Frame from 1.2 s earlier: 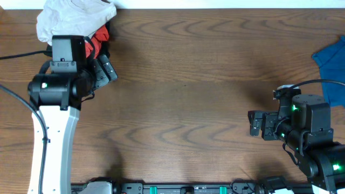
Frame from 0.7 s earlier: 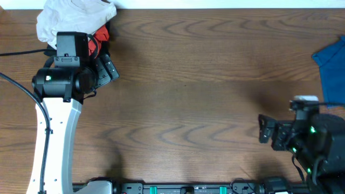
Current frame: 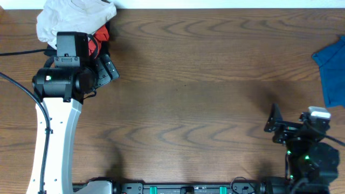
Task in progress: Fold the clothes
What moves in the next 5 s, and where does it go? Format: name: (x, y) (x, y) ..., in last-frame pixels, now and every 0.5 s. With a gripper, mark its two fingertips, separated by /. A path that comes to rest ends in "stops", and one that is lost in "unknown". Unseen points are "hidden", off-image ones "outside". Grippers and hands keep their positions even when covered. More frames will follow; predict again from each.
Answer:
robot's left gripper: (85, 83)/(112, 70) (85, 83)/(112, 70) (85, 83)/(112, 70) (85, 83)/(112, 70) (85, 83)/(112, 70) (85, 83)/(112, 70) (88, 81)/(115, 69) (94, 93)/(121, 88) (95, 108)/(122, 107) (92, 110)/(120, 110) (91, 111)/(120, 111)
robot's right gripper: (274, 103)/(308, 108) (262, 103)/(294, 103) (257, 103)/(289, 102) (252, 108)/(283, 106) stops

